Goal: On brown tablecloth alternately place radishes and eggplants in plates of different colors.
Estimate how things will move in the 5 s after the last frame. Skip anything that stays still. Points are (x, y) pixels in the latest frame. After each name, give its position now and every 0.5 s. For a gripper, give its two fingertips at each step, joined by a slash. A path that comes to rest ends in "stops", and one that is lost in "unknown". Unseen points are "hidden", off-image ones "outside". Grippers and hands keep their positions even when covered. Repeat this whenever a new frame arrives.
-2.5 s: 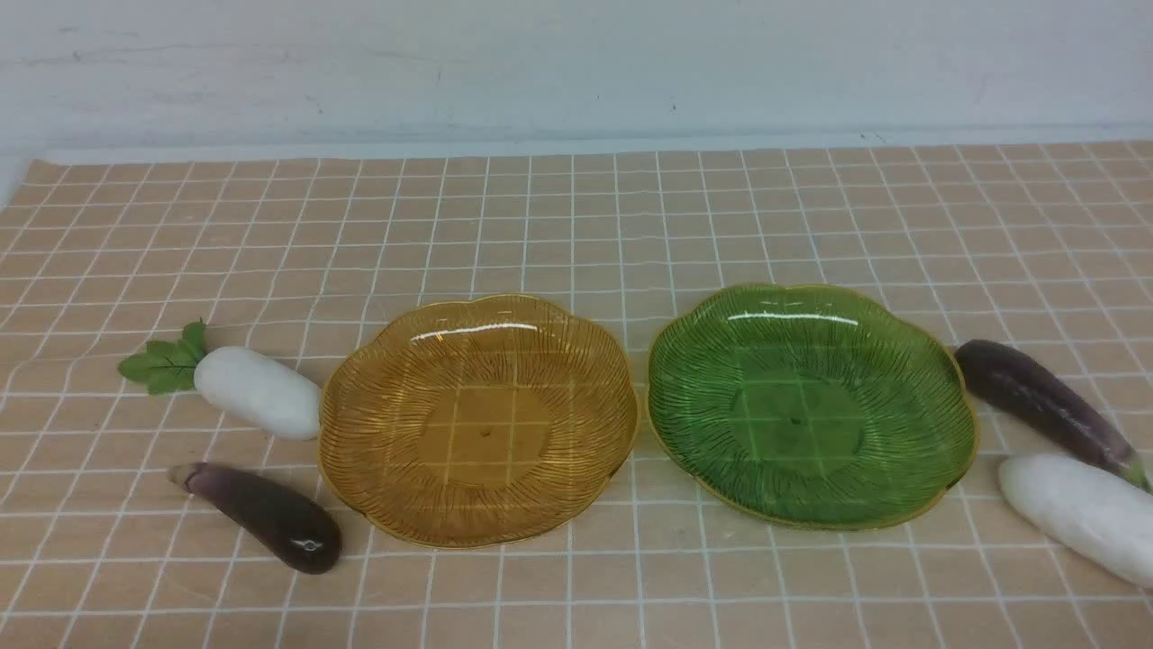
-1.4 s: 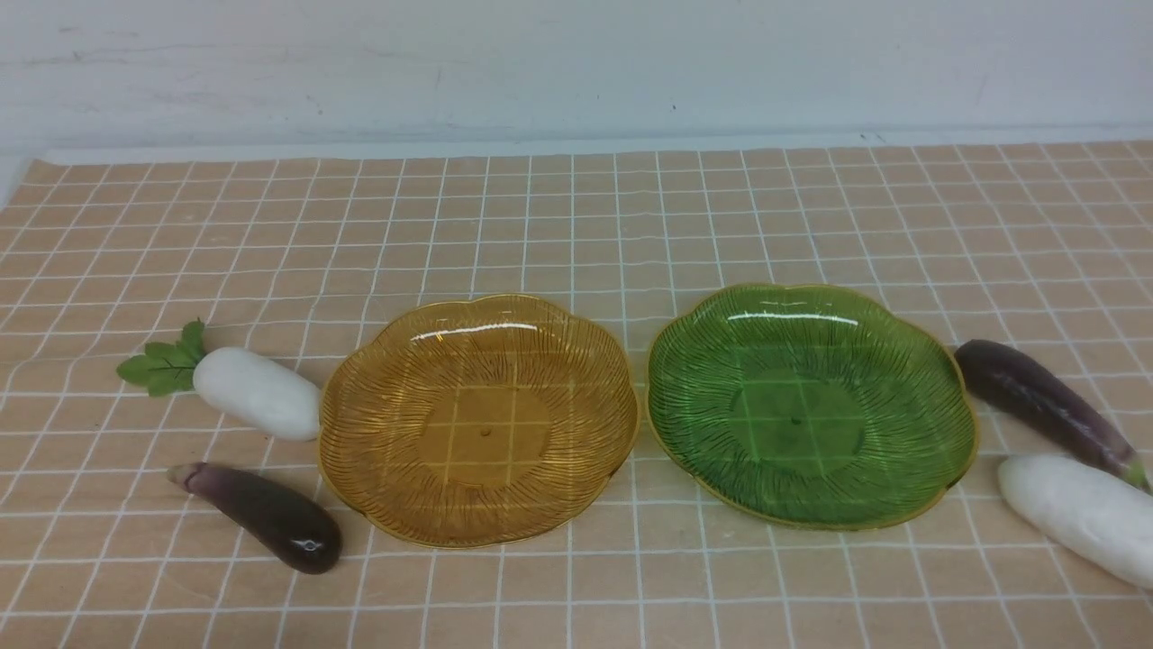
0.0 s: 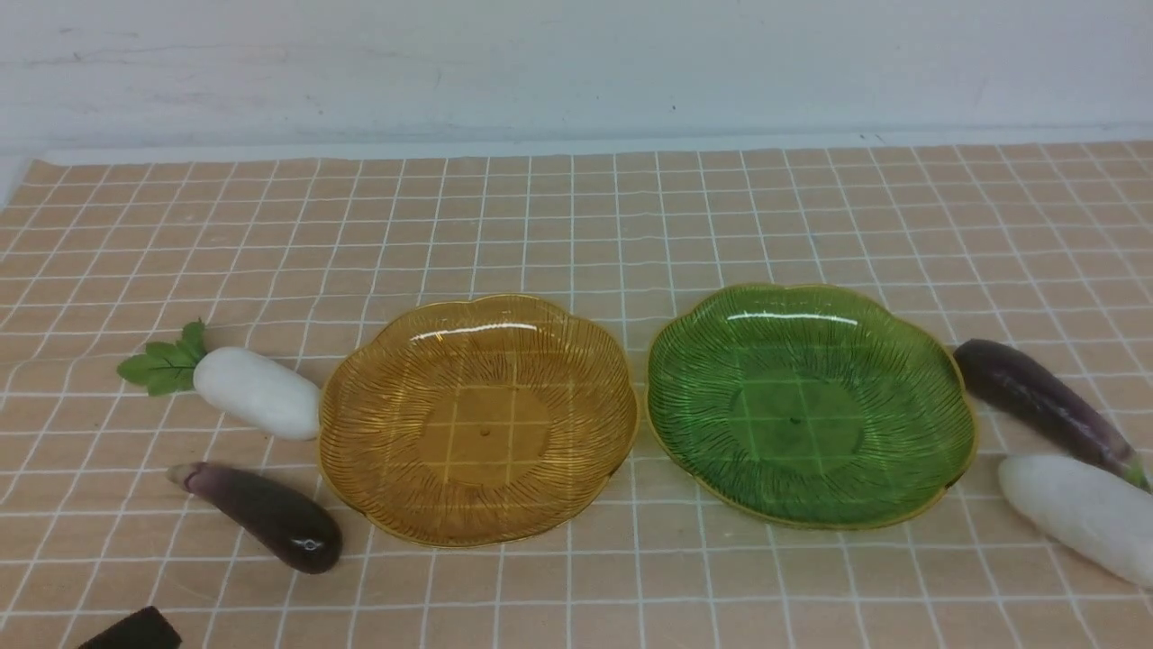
purple eggplant with green stem: (1052, 407) (1054, 407) (1055, 407) (1023, 343) (902, 305) (834, 381) (837, 382) (789, 398) (800, 388) (814, 384) (812, 385)
white radish with green leaves: (1097, 525) (1097, 525) (1097, 525) (1097, 525) (1097, 525) (1097, 525) (1097, 525) (1103, 504) (1016, 404) (574, 341) (534, 380)
robot's left gripper: (152, 635)/(152, 635) outside outside outside outside (106, 590)/(167, 572) (120, 578)/(206, 554) (119, 583)/(206, 562) (119, 586)/(206, 565) (116, 603)/(204, 579) (121, 572)/(207, 541)
robot's right gripper: outside (1086, 422)/(1122, 418) (1023, 384)/(1076, 367) (1027, 405)/(1073, 389) (883, 252)/(927, 251) (823, 363)/(904, 342) (1136, 472)/(1141, 470) (1059, 540)/(1139, 488) (723, 279)/(779, 275) (512, 375)/(575, 345) (591, 312)/(624, 295)

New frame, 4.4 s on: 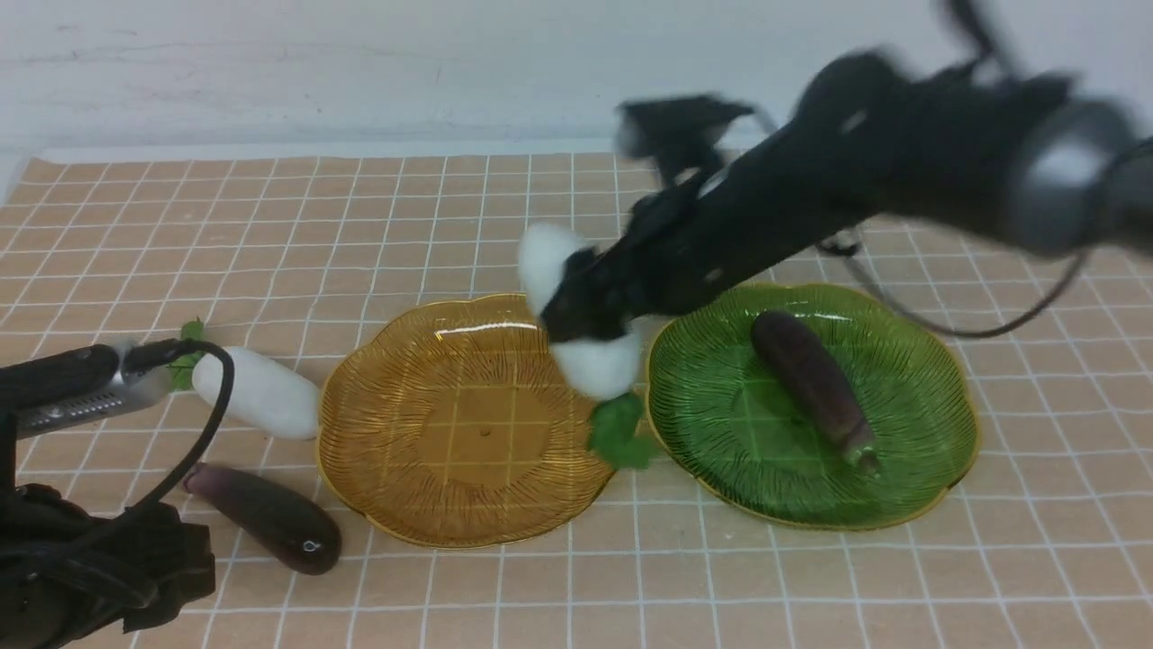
purple eggplant with green stem: (814, 384) (812, 385) (811, 386) (811, 386) (811, 386) (811, 386) (811, 386) (811, 386) (836, 386) (871, 388) (867, 388)
white radish with green leaves: (582, 334) (542, 373) (510, 404) stops
dark glossy eggplant: (263, 514) (263, 514) (264, 513) (266, 509) (274, 510) (277, 528) (309, 528) (551, 420) (746, 375) (824, 407) (829, 409)
white radish with green leaves: (234, 386) (234, 386) (234, 386) (234, 386) (234, 386) (234, 386) (234, 386) (234, 386) (234, 386) (234, 386) (255, 374)
robot's left gripper: (117, 600)/(204, 578) (118, 600)/(205, 571) (186, 509)/(259, 473) (242, 507)/(303, 468) (256, 503)/(276, 491) (233, 541)/(300, 501) (248, 560)/(299, 532) (378, 406)/(415, 395) (704, 356)/(766, 348) (358, 190)/(360, 190) (189, 367)/(271, 341)
robot's right gripper: (512, 367)/(569, 342) (548, 338)/(604, 312) (769, 235)/(769, 235) (836, 317)/(836, 317) (835, 316)/(835, 316) (836, 316)/(836, 316) (836, 316)/(836, 316) (982, 212)/(982, 212) (1037, 189)/(1037, 189) (1036, 245)/(1036, 245) (1038, 275)/(1038, 275)

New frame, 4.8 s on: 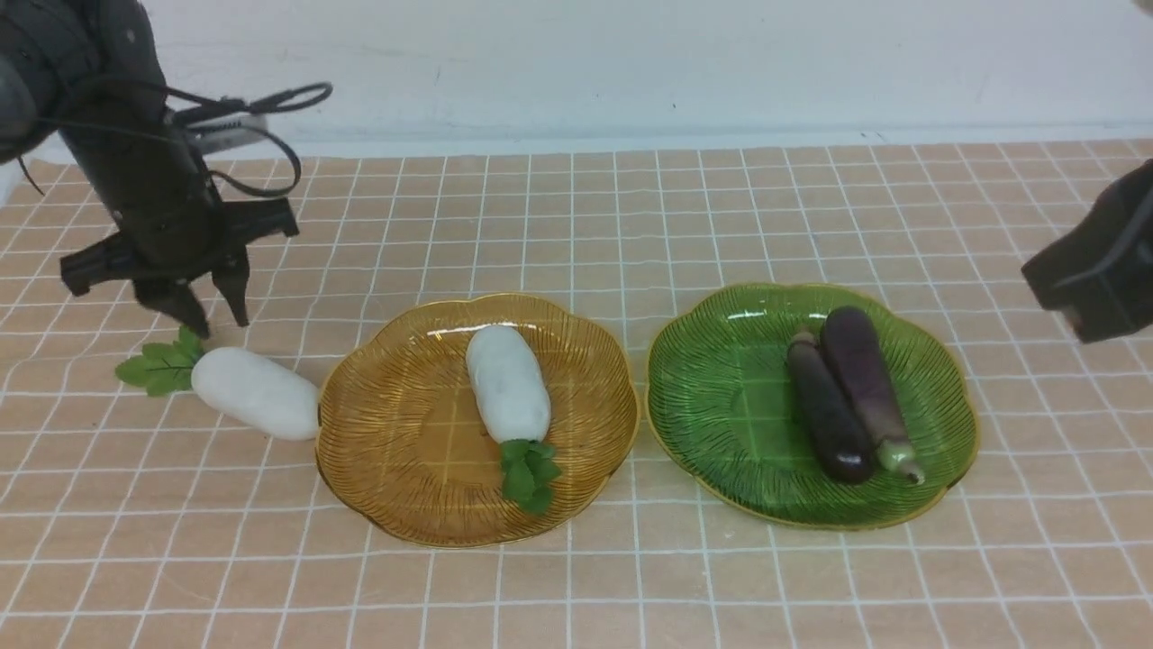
white radish with green leaves: (234, 386) (297, 352) (361, 317) (409, 338) (424, 391) (422, 400) stops
robot's left gripper: (202, 339)/(248, 325) (225, 430)/(301, 403) (380, 321)/(432, 314) (401, 375)/(475, 378) (446, 342)/(448, 342) (448, 322)/(448, 322) (409, 218)/(409, 218) (359, 176)/(359, 176) (65, 396)/(65, 396) outside (65, 621)/(65, 621)
robot's right gripper: (1042, 283)/(1042, 283) (1027, 272)/(1027, 272) (996, 256)/(996, 256) outside outside outside outside outside outside stops

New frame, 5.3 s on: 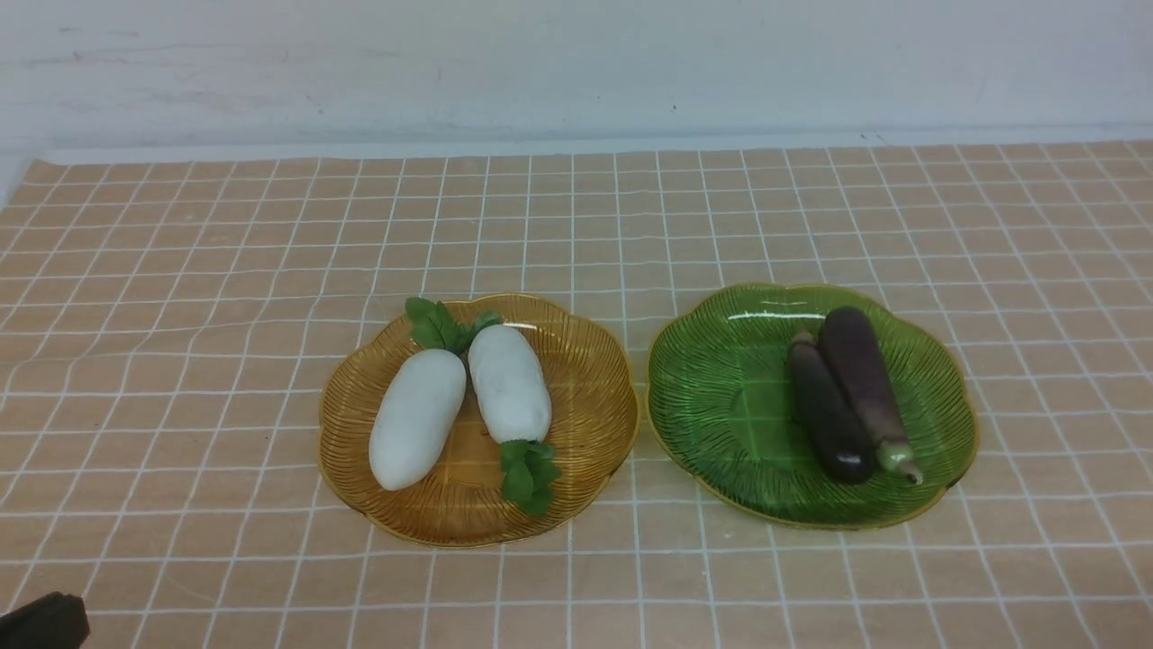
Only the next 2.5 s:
robot's left gripper: (107, 624)/(107, 624) (52, 628)/(52, 628) outside stops

